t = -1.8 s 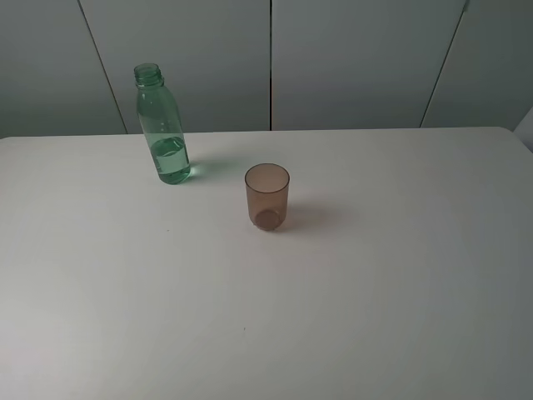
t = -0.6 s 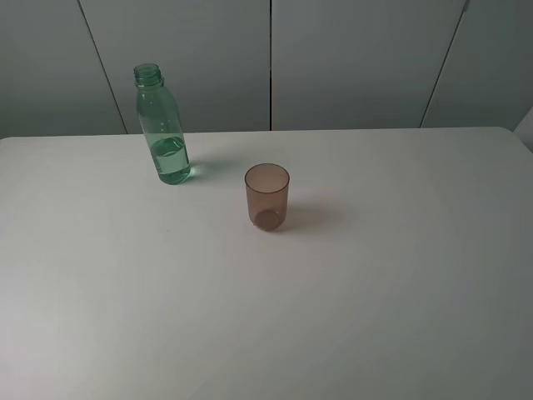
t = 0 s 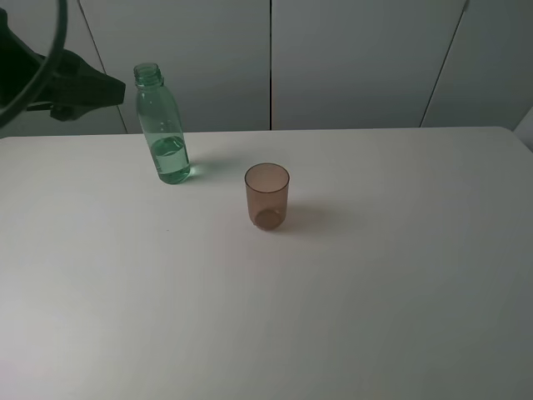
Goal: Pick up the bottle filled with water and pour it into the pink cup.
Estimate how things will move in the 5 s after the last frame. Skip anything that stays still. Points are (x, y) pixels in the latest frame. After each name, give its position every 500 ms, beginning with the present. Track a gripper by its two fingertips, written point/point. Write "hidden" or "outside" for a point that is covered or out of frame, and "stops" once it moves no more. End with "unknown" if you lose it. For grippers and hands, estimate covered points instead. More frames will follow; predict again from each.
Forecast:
black robot gripper: (124, 93)/(117, 85) (134, 150)/(77, 129) (144, 154)/(90, 134) (153, 158)/(103, 139) (163, 162)/(117, 143) (171, 157)/(125, 139) (179, 152)/(132, 135) (181, 147)/(136, 131) (187, 138)/(142, 124) (190, 137)/(145, 124) (193, 137)/(148, 123)

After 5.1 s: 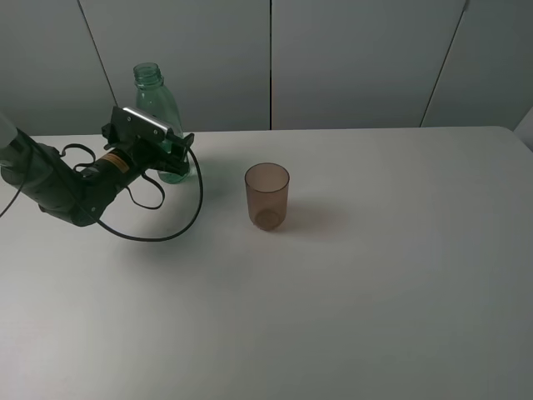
green translucent bottle: (162, 125) (162, 125) (164, 123) (174, 109) (203, 99) (233, 90) (252, 100) (257, 113) (257, 119) stops
black robot gripper: (194, 137)/(149, 123) (194, 137)/(150, 124) (192, 129)/(155, 116) (201, 116)/(166, 100) (228, 112)/(202, 85) (255, 108)/(238, 71) (266, 117)/(265, 76) (266, 126)/(274, 85) (266, 130)/(276, 93) stops

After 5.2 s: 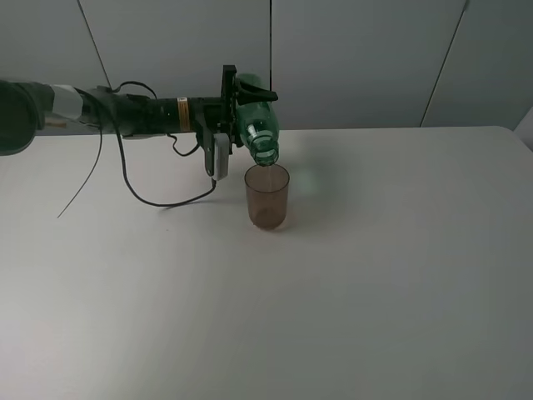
green translucent bottle: (257, 118) (257, 118) (257, 118) (257, 115) (257, 112) (257, 112) (257, 112) (257, 112) (257, 111) (260, 105) (264, 102)
black robot gripper: (266, 126)/(278, 97) (266, 124)/(279, 97) (266, 123)/(279, 97) (267, 120)/(279, 93) (267, 118)/(280, 90) (268, 116)/(280, 90) (269, 115)/(280, 91) (270, 113)/(281, 91) (271, 112)/(281, 92) (274, 107)/(286, 85) (278, 105)/(290, 83)

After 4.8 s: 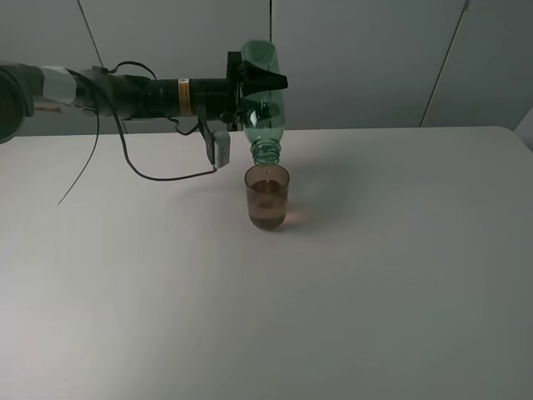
green translucent bottle: (262, 101) (266, 103) (268, 99) (267, 93) (238, 72) (184, 65) (152, 78) (150, 110) (147, 122) stops
black robot gripper: (277, 104)/(288, 82) (280, 106)/(292, 85) (282, 103)/(295, 82) (281, 102)/(293, 72) (262, 90)/(255, 47) (214, 74)/(182, 54) (184, 82)/(141, 73) (180, 113)/(138, 104) (177, 124)/(136, 114) (178, 125)/(137, 115) (181, 130)/(130, 117)

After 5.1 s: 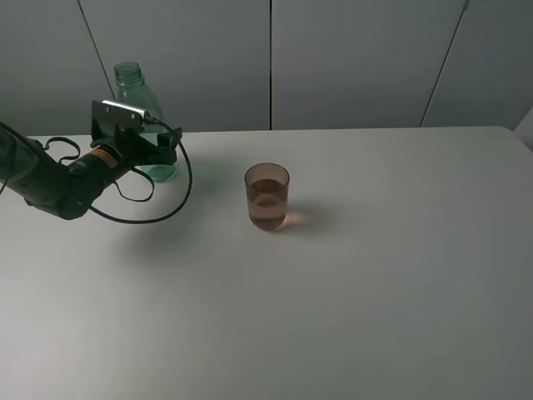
black robot gripper: (182, 132)/(127, 118) (175, 137)/(121, 122) (165, 155)/(112, 136) (124, 163)/(74, 128) (62, 145)/(17, 112) outside outside outside outside outside outside

